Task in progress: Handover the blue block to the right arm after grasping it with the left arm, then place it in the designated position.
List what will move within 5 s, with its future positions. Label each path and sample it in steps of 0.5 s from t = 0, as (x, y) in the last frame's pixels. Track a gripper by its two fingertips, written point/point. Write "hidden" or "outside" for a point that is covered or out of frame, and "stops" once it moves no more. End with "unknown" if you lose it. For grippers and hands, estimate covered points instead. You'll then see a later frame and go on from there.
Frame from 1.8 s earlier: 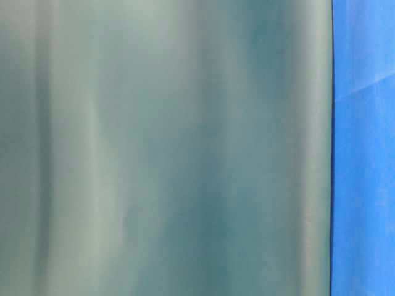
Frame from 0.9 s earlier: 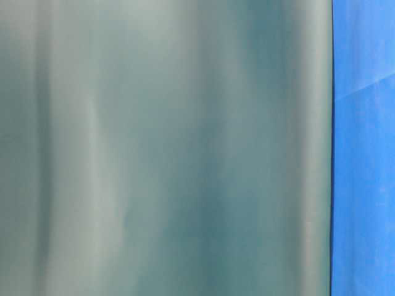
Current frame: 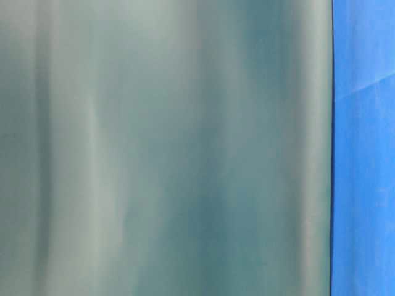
left gripper: outside (125, 218)/(143, 208) (137, 129)/(152, 134) (192, 137)/(200, 138) (248, 146)/(248, 143) (270, 150)/(267, 145) (270, 150)/(267, 145) (270, 150)/(267, 145) (302, 158)/(299, 153) outside outside

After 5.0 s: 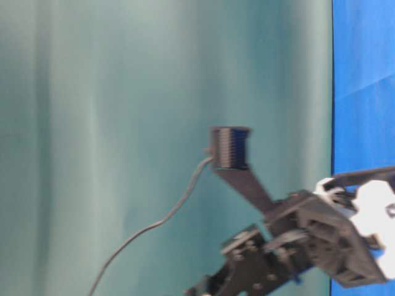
blue block: hidden hidden hidden hidden (313, 196) (220, 203) (186, 206) (174, 208) (169, 208) (164, 208) (148, 212)
left gripper: outside outside outside outside (346, 188)/(330, 190) (246, 193)/(234, 195) (211, 196)/(200, 198) (199, 197)/(190, 199) (192, 196)/(187, 198) (186, 196)/(185, 197) (167, 199)/(172, 198)

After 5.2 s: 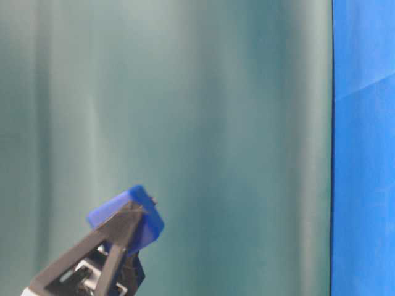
blue block: (126, 222) (115, 243) (112, 242) (110, 243) (107, 244) (105, 245) (105, 245) (104, 245) stops
left gripper: (139, 207)/(150, 201) (119, 226)/(136, 216) (115, 225)/(133, 215) (112, 226)/(131, 216) (109, 227)/(129, 217) (107, 228)/(127, 217) (107, 228)/(127, 217) (107, 228)/(127, 217) (106, 228)/(127, 217) (106, 228)/(126, 217) (104, 230)/(125, 218)
right gripper: outside outside (134, 1)/(141, 1) (107, 4)/(139, 1) (80, 6)/(137, 0) (63, 8)/(135, 0) (59, 6)/(132, 0) (57, 8)/(130, 0) (53, 10)/(128, 0) (46, 34)/(122, 20) (47, 119)/(125, 99)

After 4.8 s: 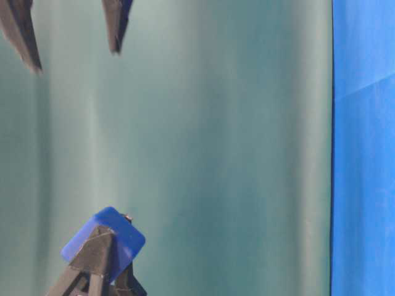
blue block: (103, 246) (101, 248) (100, 248) (100, 248) (99, 247) (99, 248) (94, 201) (81, 111) (76, 79) (74, 65) (74, 54)
left gripper: (105, 229)/(126, 218) (102, 232)/(124, 219) (101, 232)/(123, 219) (101, 232)/(123, 219) (102, 231)/(122, 219) (97, 235)/(122, 221) (88, 247)/(118, 226) (83, 253)/(115, 229) (83, 253)/(115, 229) (82, 255)/(114, 230) (80, 257)/(113, 231)
right gripper: (38, 72)/(115, 53) (63, 200)/(141, 177) (61, 244)/(141, 224) (63, 271)/(142, 253) (69, 273)/(144, 259) (72, 274)/(145, 261) (72, 230)/(140, 212) (64, 145)/(127, 123) (61, 115)/(122, 92) (60, 84)/(105, 76) (61, 57)/(90, 63)

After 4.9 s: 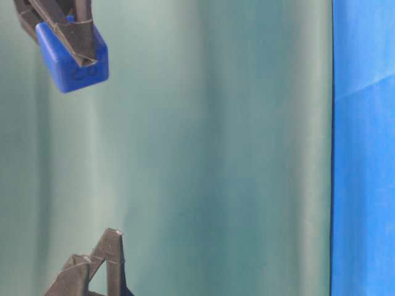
blue block: (72, 54) (81, 53) (89, 52) (90, 52) (91, 52) (120, 42) (158, 27) (180, 30) (208, 46) hidden hidden
right gripper: (60, 57)/(88, 64) (68, 56)/(97, 63) (75, 56)/(105, 63) (76, 56)/(106, 63) (77, 56)/(107, 63) (106, 48)/(139, 50) (144, 37)/(180, 32) (166, 42)/(205, 34) (194, 59)/(236, 51) outside outside

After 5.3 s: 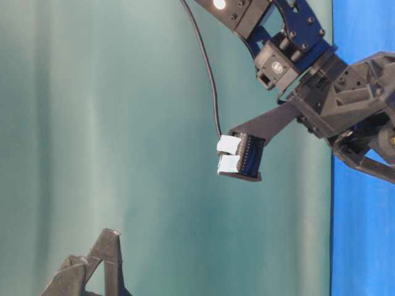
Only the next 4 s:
right gripper: outside outside outside outside (235, 111)/(248, 104) (191, 74)/(197, 63) (165, 57)/(166, 41) (151, 50)/(148, 28) (148, 49)/(142, 24)

